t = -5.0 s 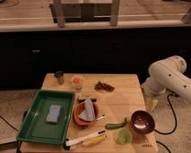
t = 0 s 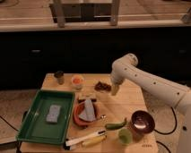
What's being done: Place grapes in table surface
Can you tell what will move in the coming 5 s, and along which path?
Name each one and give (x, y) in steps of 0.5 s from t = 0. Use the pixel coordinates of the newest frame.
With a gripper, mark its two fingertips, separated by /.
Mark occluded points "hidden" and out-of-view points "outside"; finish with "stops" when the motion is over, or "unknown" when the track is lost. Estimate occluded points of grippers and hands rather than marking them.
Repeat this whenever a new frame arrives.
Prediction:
robot's right gripper: (113, 95)/(112, 77) (113, 94)/(111, 77) (113, 94)/(111, 77) (113, 93)/(110, 77) (113, 94)/(110, 78) (113, 94)/(109, 78) (113, 95)/(109, 79) (113, 95)/(109, 80) (114, 96)/(109, 81) stops

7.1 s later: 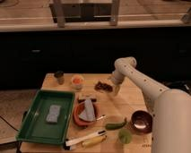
bunch of dark red grapes: (104, 87) (104, 87) (104, 87) (103, 87) (104, 85) (106, 82) (106, 81) (105, 81) stops
robot's right gripper: (113, 96)/(108, 81) (110, 96)/(104, 81) (107, 95)/(103, 86) (106, 91)/(105, 89) (108, 87)/(107, 86) (109, 83)/(109, 82) stops

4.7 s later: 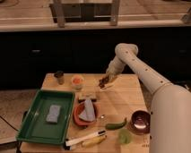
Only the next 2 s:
bunch of dark red grapes: (104, 82) (105, 83) (105, 85) (105, 91) (106, 95)
robot's right gripper: (108, 82)/(108, 81) (108, 82)/(108, 81) (108, 86)/(108, 85) (109, 92)/(108, 91) (110, 96)/(109, 94)

